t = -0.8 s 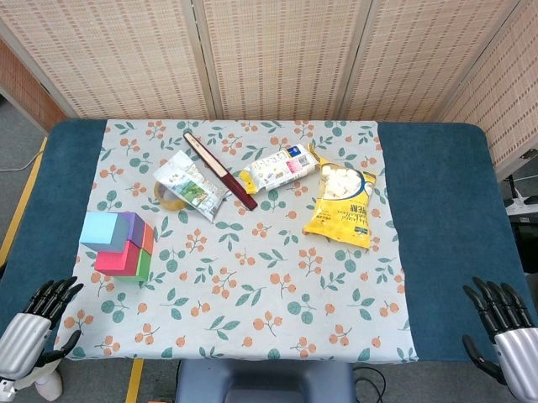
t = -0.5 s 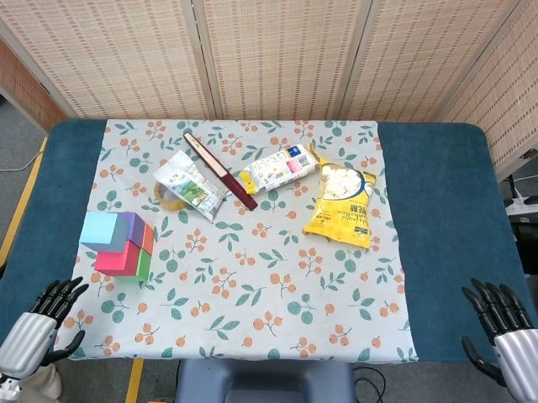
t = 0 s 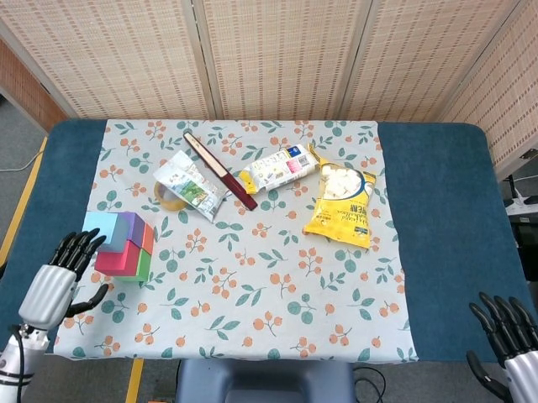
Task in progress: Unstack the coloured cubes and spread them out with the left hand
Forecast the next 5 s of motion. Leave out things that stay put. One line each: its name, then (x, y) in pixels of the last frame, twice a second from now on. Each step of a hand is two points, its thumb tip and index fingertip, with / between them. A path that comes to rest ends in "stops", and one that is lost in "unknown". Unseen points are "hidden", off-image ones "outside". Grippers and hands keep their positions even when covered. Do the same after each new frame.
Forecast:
light blue cube: (104, 231) (104, 233) (104, 230) (134, 226) (208, 249) (241, 266) stops
pink cube: (117, 258) (116, 259) (115, 260) (116, 259) (117, 259) (117, 259) (117, 259) (117, 259) (118, 259) (147, 263) (184, 269)
green cube: (132, 265) (132, 265) (132, 265) (132, 265) (132, 265) (132, 265) hidden (132, 265) (132, 265) (142, 265) (156, 264)
left hand: (107, 285)/(106, 237) (116, 259)/(119, 222) (125, 237)/(126, 217) (158, 230)/(154, 225) (226, 254)/(227, 244) (257, 279)/(270, 249) (204, 283)/(220, 238) (115, 285)/(118, 237) (95, 290)/(94, 241) (142, 293)/(150, 247) (190, 294)/(207, 251)
right hand: (469, 353)/(470, 304) (469, 345)/(468, 295) (468, 339)/(467, 289) (468, 338)/(467, 287) (470, 334)/(470, 282) (470, 333)/(470, 282) (465, 338)/(464, 286) (462, 340)/(459, 289) (463, 340)/(460, 289) stops

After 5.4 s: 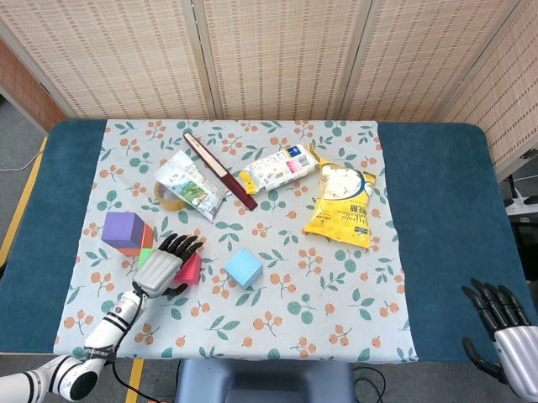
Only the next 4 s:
pink cube: (184, 269) (190, 271) (176, 311) (183, 308) stops
purple cube: (123, 230) (123, 230) (123, 230) (123, 230) (123, 230) (125, 227) (146, 218) (194, 230) (194, 228)
left hand: (186, 285)/(203, 243) (194, 285)/(205, 256) (177, 327)/(192, 297) (161, 322)/(181, 275) (128, 254)/(134, 206) (130, 245)/(136, 201) (151, 233)/(154, 199) (198, 245)/(206, 213) (182, 244)/(196, 205)
right hand: (465, 338)/(462, 287) (465, 338)/(462, 287) (458, 344)/(453, 293) (456, 344)/(451, 293) (458, 345)/(451, 294) (456, 343)/(450, 293) (456, 341)/(451, 290) stops

